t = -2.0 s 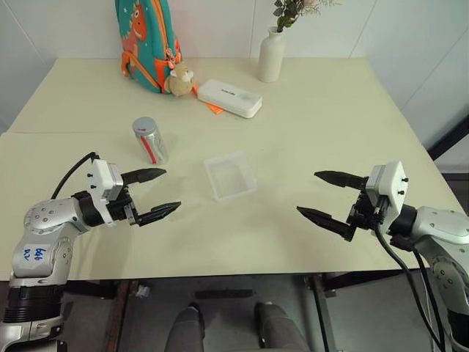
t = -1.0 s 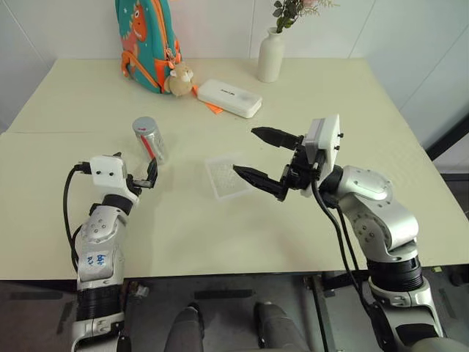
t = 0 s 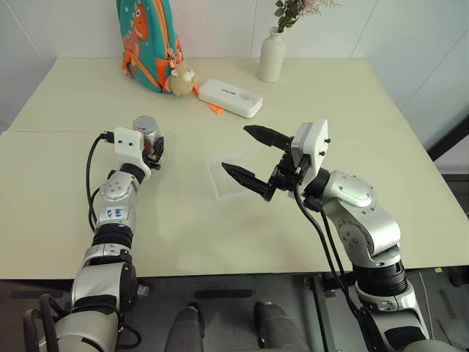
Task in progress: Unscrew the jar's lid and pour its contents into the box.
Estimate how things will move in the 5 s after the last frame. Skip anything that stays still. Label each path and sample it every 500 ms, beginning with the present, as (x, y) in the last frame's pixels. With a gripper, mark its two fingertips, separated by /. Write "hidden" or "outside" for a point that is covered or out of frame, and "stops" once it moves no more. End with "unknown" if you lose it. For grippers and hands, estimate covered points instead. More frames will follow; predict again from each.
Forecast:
silver jar with red stripe: (151, 142) (167, 137) (202, 165) (205, 164) (207, 162) (211, 164) (221, 181) (214, 176) (211, 169) (212, 165) (212, 164)
gray lid with red mark: (144, 124) (161, 119) (200, 144) (203, 143) (205, 142) (210, 143) (220, 161) (212, 155) (208, 147) (209, 144) (209, 142)
left gripper: (139, 135)/(163, 136) (161, 131)/(182, 136) (206, 155)/(212, 173) (208, 153)/(216, 172) (211, 150)/(219, 168) (215, 153)/(223, 172) (228, 170)/(232, 192) (224, 163)/(228, 186) (221, 157)/(226, 179) (221, 154)/(227, 176) (222, 152)/(228, 173)
right gripper: (243, 128)/(221, 163) (232, 127)/(211, 161) (193, 117)/(171, 153) (191, 122)/(174, 153) (205, 120)/(184, 145) (202, 130)/(189, 152) (208, 146)/(206, 177) (212, 131)/(214, 171) (200, 112)/(199, 158) (193, 112)/(183, 155) (209, 108)/(198, 148)

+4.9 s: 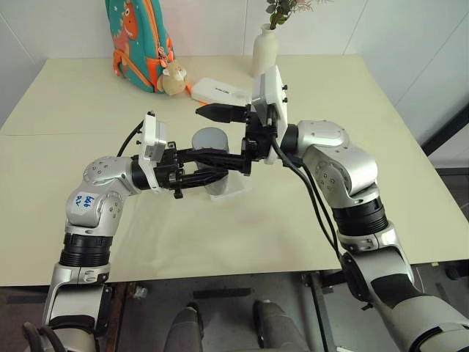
right gripper: (195, 111)/(184, 153) (267, 98)/(256, 130) (207, 110)/(201, 152) (186, 117)/(181, 161) (205, 124)/(201, 163) (217, 122)/(213, 159) (237, 123)/(234, 155) (196, 117)/(193, 155) (199, 116)/(196, 153) (203, 115)/(199, 151) (212, 111)/(208, 145)

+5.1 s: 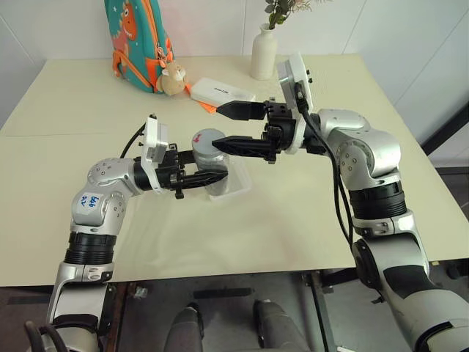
silver jar with red stripe: (213, 164) (213, 164) (213, 164) (211, 163) (209, 163) (200, 156) (195, 141) (194, 125) (213, 121) (227, 116) (204, 106)
gray lid with red mark: (209, 142) (209, 143) (210, 142) (208, 140) hidden (302, 158) (315, 184) (320, 187) stops
left gripper: (222, 152)/(229, 173) (222, 152)/(229, 174) (222, 152)/(229, 174) (222, 151)/(228, 172) (220, 151)/(225, 172) (211, 147)/(217, 165) (203, 132)/(211, 149) (201, 117)/(207, 134) (224, 113)/(222, 126) (244, 116)/(238, 119) (212, 103)/(217, 111)
right gripper: (215, 109)/(211, 143) (207, 110)/(205, 144) (193, 125)/(188, 159) (191, 124)/(186, 151) (221, 89)/(213, 102) (300, 143)/(282, 156) (310, 160)/(289, 176) (285, 155)/(267, 185) (290, 162)/(270, 190) stops

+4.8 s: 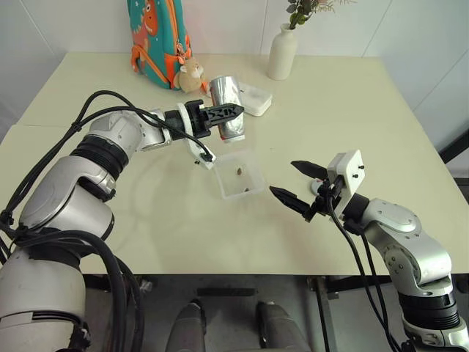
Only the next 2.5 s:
silver jar with red stripe: (228, 109) (169, 103) (117, 135) (85, 156) stops
left gripper: (245, 109)/(239, 113) (163, 94)/(184, 109) (110, 125)/(133, 132) (79, 154)/(106, 158) (75, 173)/(108, 182) (98, 168)/(128, 189)
right gripper: (290, 162)/(269, 186) (290, 168)/(269, 193) (286, 168)/(267, 196) (284, 168)/(266, 197) (286, 167)/(270, 197) (289, 165)/(277, 197)

